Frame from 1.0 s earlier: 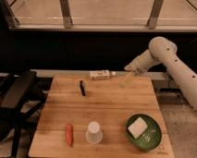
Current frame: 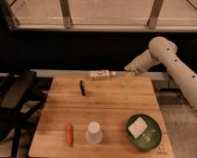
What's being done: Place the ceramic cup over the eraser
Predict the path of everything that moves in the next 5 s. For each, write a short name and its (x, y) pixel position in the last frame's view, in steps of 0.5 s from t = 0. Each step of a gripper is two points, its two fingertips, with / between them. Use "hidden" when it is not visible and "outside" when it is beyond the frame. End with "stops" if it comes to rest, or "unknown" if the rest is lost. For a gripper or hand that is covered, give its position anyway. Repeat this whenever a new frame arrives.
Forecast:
robot's right gripper: (121, 86)/(124, 71) (121, 86)/(124, 71) (121, 86)/(124, 71) (114, 92)/(117, 76) (109, 98)/(111, 82) (102, 105)/(104, 88) (97, 111)/(98, 94) (92, 117)/(93, 99) (90, 122)/(91, 103) (99, 127)/(93, 107) (101, 130)/(94, 110)

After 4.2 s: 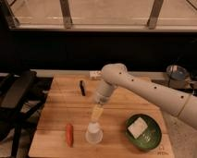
robot's right gripper: (92, 122)/(91, 103) (102, 129)/(95, 109) (98, 132)/(91, 112) (97, 135)/(89, 115) (95, 137)/(87, 118) (94, 138)/(86, 119) stops

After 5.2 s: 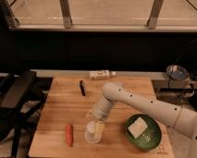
robot's right gripper: (94, 138)/(86, 119) (95, 144)/(87, 123) (96, 149)/(87, 126) (94, 148)/(85, 125) (93, 147)/(84, 124) (93, 146)/(84, 125) (93, 146)/(84, 125) (92, 145)/(85, 127) (85, 139)/(83, 132) (84, 136)/(83, 134) (84, 131)/(83, 128)

